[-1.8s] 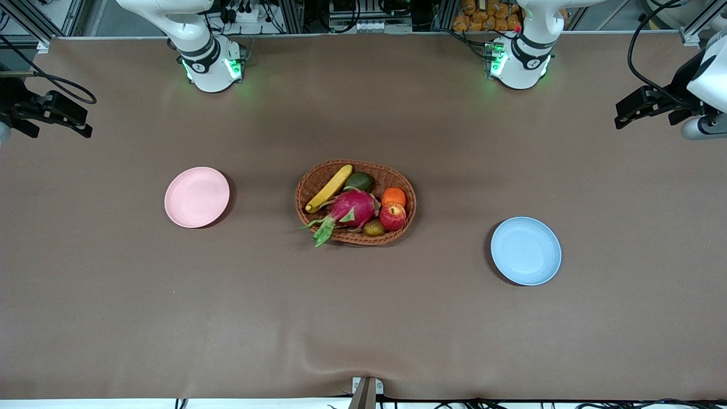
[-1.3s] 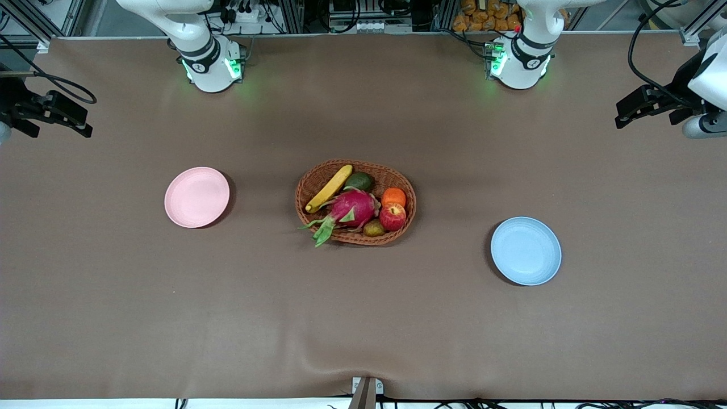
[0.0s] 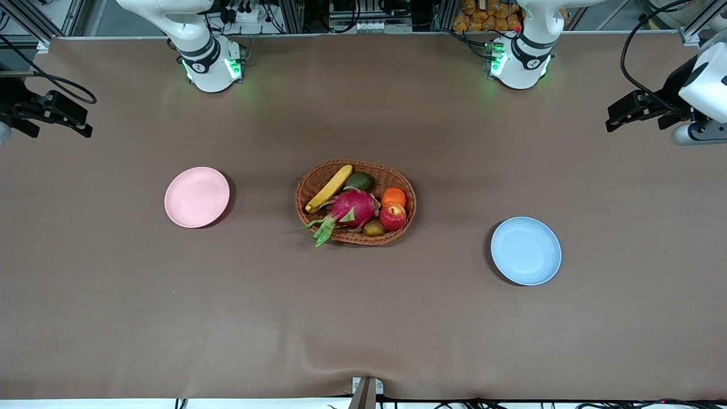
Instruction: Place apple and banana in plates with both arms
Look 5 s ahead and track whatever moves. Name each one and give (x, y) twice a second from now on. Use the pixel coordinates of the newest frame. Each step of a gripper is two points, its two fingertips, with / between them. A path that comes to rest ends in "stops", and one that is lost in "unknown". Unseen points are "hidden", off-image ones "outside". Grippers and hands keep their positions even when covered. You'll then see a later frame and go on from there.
red apple: (393, 217) (393, 217) (393, 217) (393, 217) (393, 217) (393, 217) (393, 217) hidden hidden hidden (408, 228)
robot's left gripper: (609, 128)/(657, 125) (584, 140)/(627, 138) (540, 161)/(581, 159) (483, 188)/(521, 182) (434, 212)/(468, 204) (409, 221)/(441, 212) (388, 225)/(417, 214) (380, 226)/(408, 215) (379, 224)/(405, 214) (380, 225)/(401, 217) (396, 234)/(418, 224)

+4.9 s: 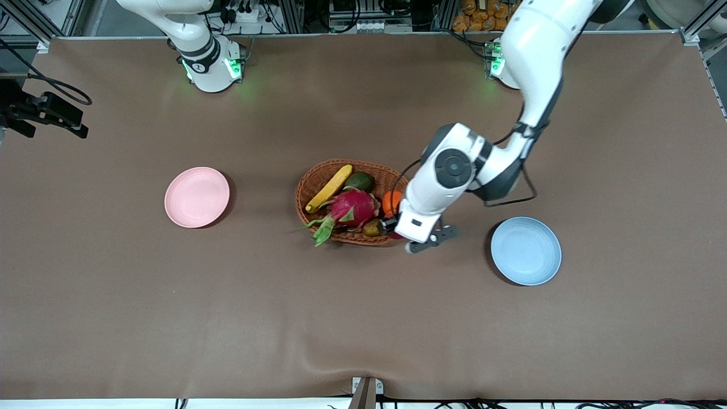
red apple: (399, 227) (445, 232) (491, 238) (522, 241) (525, 241) stops
robot's left gripper: (387, 232)/(408, 223) (442, 238)/(466, 228) (496, 249)/(519, 238) (519, 251)/(542, 242) (515, 248)/(537, 241) (519, 248)/(542, 242) (518, 248)/(541, 241) (519, 254)/(549, 245) (532, 253)/(565, 243) (542, 250)/(577, 239) (549, 243)/(587, 233)
robot's right gripper: (36, 131)/(85, 132) (37, 134)/(86, 133) (56, 153)/(102, 149) (116, 183)/(152, 179) (163, 193)/(195, 198) (222, 193)/(248, 211) (275, 194)/(295, 211) (287, 200)/(301, 212) (296, 198)/(310, 210) (302, 198)/(314, 208) (307, 201)/(312, 205)

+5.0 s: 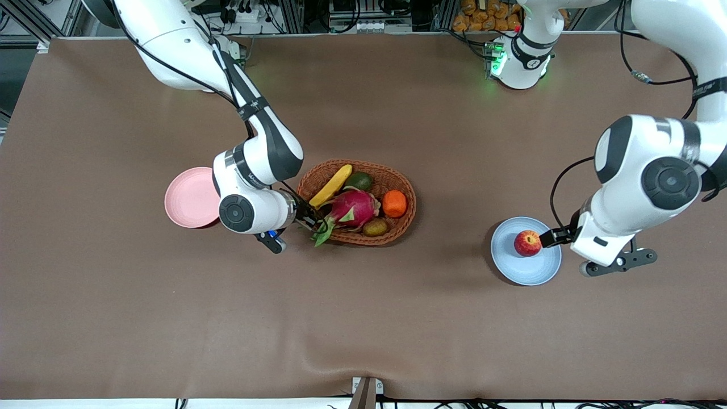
yellow banana: (329, 189) (309, 185) (288, 181) (246, 184) (196, 194) stops
robot's left gripper: (549, 244)/(586, 234) (559, 219)/(600, 212) (571, 191)/(615, 185) (595, 160)/(643, 158) (618, 140)/(668, 139) (612, 136)/(662, 136) stops
robot's right gripper: (307, 201)/(313, 206) (307, 203)/(310, 206) (286, 193)/(290, 196) (222, 207)/(226, 209) (162, 220)/(168, 221) (180, 219)/(184, 219) (170, 218)/(189, 220) (137, 235)/(174, 238) (89, 213)/(133, 215) (35, 142)/(85, 146) (37, 122)/(88, 126)

